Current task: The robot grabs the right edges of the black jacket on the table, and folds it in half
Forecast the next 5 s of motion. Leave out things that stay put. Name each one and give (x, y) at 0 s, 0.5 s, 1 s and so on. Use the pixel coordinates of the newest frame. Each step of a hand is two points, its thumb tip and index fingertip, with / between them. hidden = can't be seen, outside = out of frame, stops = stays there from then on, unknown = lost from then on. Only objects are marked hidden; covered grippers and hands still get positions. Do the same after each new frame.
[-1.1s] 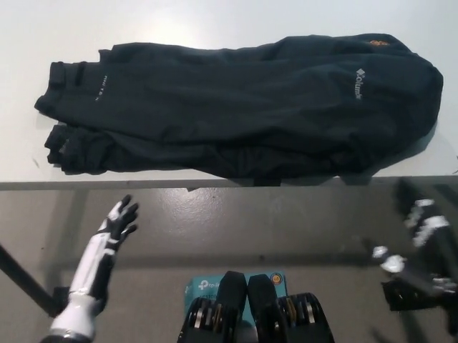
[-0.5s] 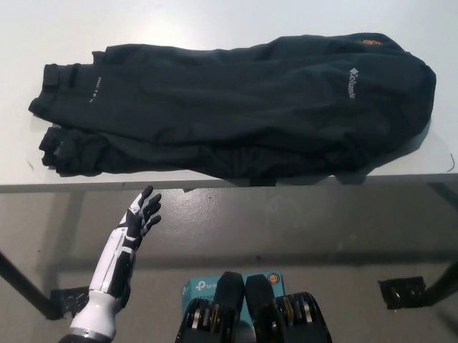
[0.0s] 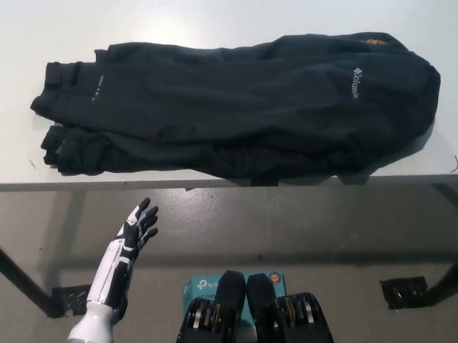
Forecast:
black jacket: (243, 107) (243, 107) (243, 107) (242, 107) (240, 107) (243, 105) (252, 103) (270, 99) (293, 90) (270, 89) (242, 89)
left robot hand: (127, 222)/(148, 198) (123, 224)/(145, 201) (119, 222)/(140, 198) (117, 221)/(139, 198) (111, 219)/(132, 194) (109, 214)/(131, 189) (108, 208)/(130, 183) (107, 201)/(129, 176) (105, 192)/(128, 166) (102, 191)/(125, 165) (103, 189)/(126, 163)
right robot hand: outside (457, 132)/(452, 93) (437, 121)/(439, 102) (422, 113)/(429, 103) (402, 103)/(419, 96) (415, 81)/(421, 76) (428, 76)/(434, 68) (444, 67)/(449, 60) outside outside outside

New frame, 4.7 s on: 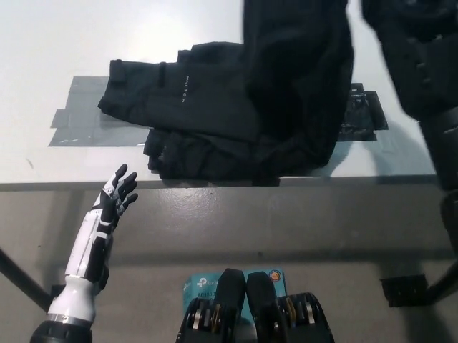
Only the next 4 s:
black jacket: (252, 88) (236, 89) (225, 91) (224, 91) (224, 91) (224, 91) (218, 95) (223, 94) (223, 94)
left robot hand: (102, 191)/(125, 164) (103, 188)/(126, 162) (105, 186)/(128, 160) (107, 186)/(130, 161) (112, 193)/(135, 168) (110, 197)/(133, 172) (105, 201)/(128, 177) (102, 209)/(123, 184) (99, 220)/(121, 197)
right robot hand: outside outside (149, 78)/(155, 24) outside outside (385, 37)/(440, 0) (380, 213)/(423, 124) (342, 265)/(372, 184) (322, 270)/(352, 193)

